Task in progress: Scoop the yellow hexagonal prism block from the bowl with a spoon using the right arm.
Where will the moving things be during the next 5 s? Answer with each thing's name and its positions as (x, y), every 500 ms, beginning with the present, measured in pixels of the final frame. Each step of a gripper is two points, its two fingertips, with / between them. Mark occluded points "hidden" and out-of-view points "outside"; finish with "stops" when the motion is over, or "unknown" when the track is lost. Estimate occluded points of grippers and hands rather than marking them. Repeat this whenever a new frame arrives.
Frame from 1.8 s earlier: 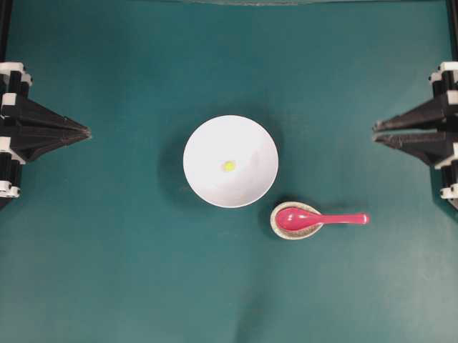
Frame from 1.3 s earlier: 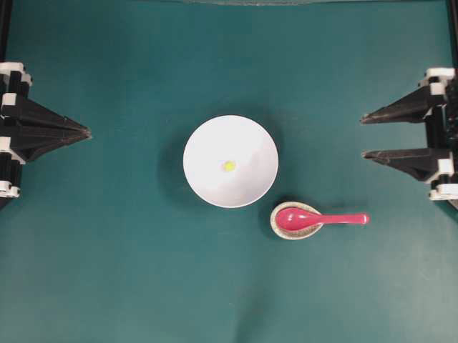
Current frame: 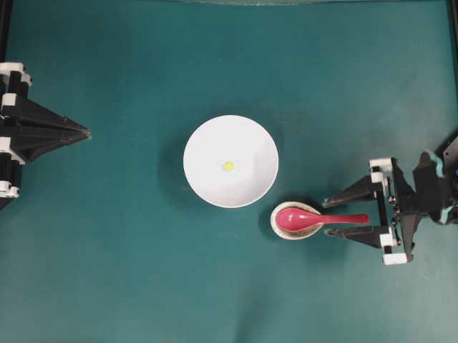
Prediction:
red ceramic spoon: (316, 219) (316, 219) (316, 219) (316, 219) (316, 219) (316, 220) (313, 226) (297, 200) (274, 173) (261, 167) (260, 164)
robot's right gripper: (336, 238)/(330, 194) (335, 241)/(331, 199) (334, 241)/(331, 199) (336, 239)/(332, 200) (336, 239)/(332, 200) (335, 238)/(331, 202) (333, 237)/(329, 211) (320, 218)/(318, 190) (293, 180)/(294, 154) (273, 173)/(275, 149) (277, 173)/(278, 150)

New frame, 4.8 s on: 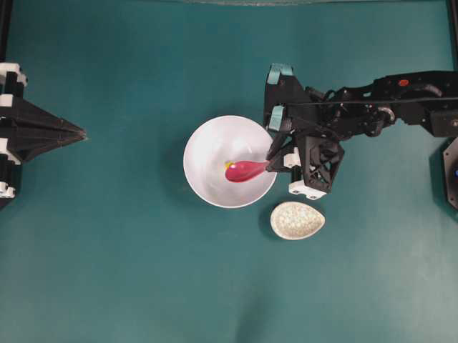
red ceramic spoon: (259, 168) (261, 162) (261, 164) (247, 156) (240, 153) (238, 152) (237, 152) (236, 153) (235, 155) (231, 156) (229, 153)
yellow hexagonal block: (229, 166) (228, 165) (225, 164) (213, 157) (206, 154) (201, 152) (199, 152) (200, 153) stops
robot's right gripper: (276, 177)/(277, 153) (283, 172)/(285, 149) (278, 174)/(281, 151) (257, 166)/(260, 142) (247, 160)/(250, 137) (247, 158)/(250, 134) (246, 160)/(250, 135) (246, 162)/(249, 137) (245, 165)/(249, 141) (243, 166)/(246, 143) (237, 164)/(241, 140)

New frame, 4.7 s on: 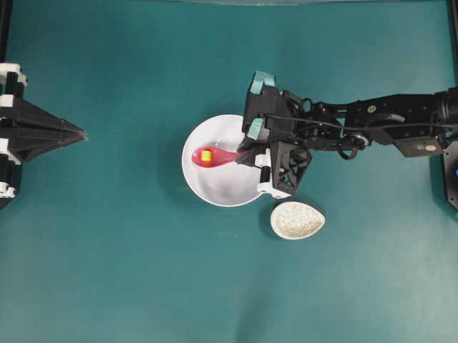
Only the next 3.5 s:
red ceramic spoon: (228, 156) (229, 149) (262, 128) (279, 117) (278, 118) (276, 119) (272, 122) (270, 122)
yellow hexagonal block: (206, 156) (200, 149) (232, 127) (253, 114) (252, 116) (251, 117) (248, 119) (246, 120)
robot's right gripper: (239, 165)/(242, 141) (238, 160)/(241, 135) (281, 141)/(284, 112) (301, 132)/(303, 102) (298, 134)/(300, 104) (298, 134)/(300, 104) (291, 136)/(294, 106) (291, 136)/(293, 106)

